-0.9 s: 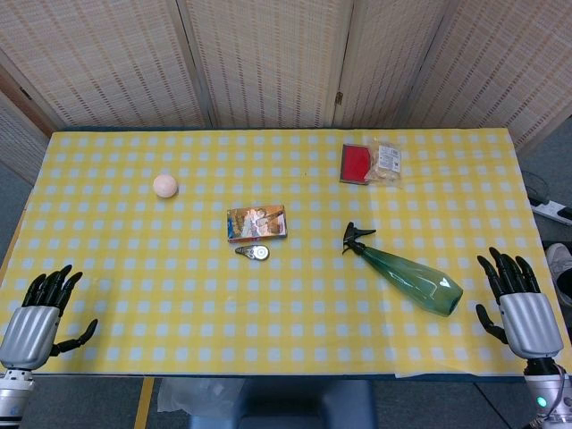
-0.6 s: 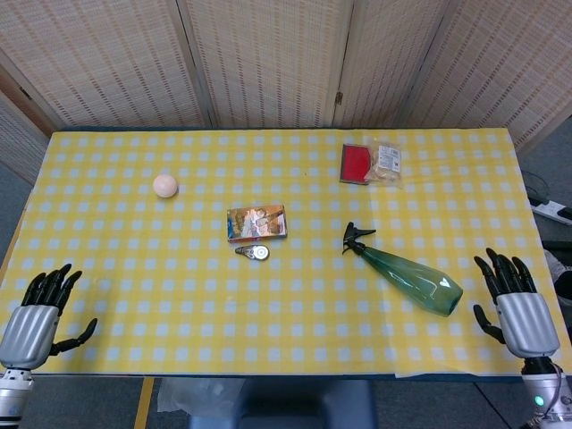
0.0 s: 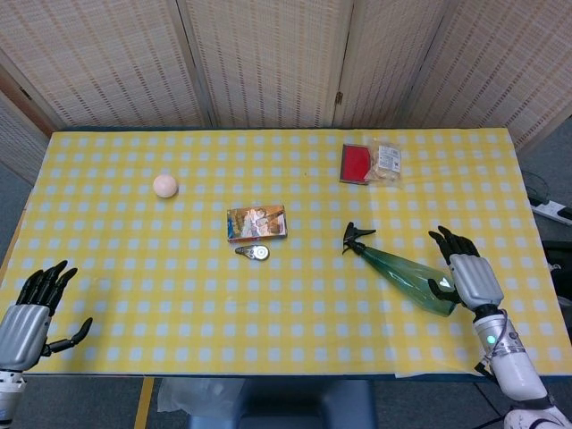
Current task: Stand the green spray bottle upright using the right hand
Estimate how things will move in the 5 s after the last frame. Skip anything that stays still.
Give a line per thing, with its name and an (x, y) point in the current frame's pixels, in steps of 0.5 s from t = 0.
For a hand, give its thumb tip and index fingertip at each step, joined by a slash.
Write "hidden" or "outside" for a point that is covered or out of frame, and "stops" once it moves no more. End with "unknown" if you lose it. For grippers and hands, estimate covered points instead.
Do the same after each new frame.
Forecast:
green spray bottle: (410, 277) (410, 277) (410, 277) (408, 282) (387, 237) (386, 237) (380, 256) (391, 269) (406, 274) (427, 277) (432, 275)
left robot hand: (91, 318)/(76, 269) (82, 317)/(67, 268) (79, 316)/(63, 267) (77, 315)/(63, 266) (78, 315)/(63, 266) (80, 317)/(67, 267) (80, 317)/(67, 267) (80, 316)/(66, 267) (80, 316)/(66, 267) (82, 318)/(69, 268) (84, 319)/(70, 268)
right robot hand: (430, 280)/(429, 232) (390, 274)/(386, 231) (379, 281)/(374, 240) (376, 279)/(373, 249) (362, 241)/(358, 210) (373, 246)/(374, 215) (370, 265)/(371, 235) (381, 279)/(382, 248) (400, 284)/(402, 252) (430, 291)/(441, 257) (451, 295)/(467, 255)

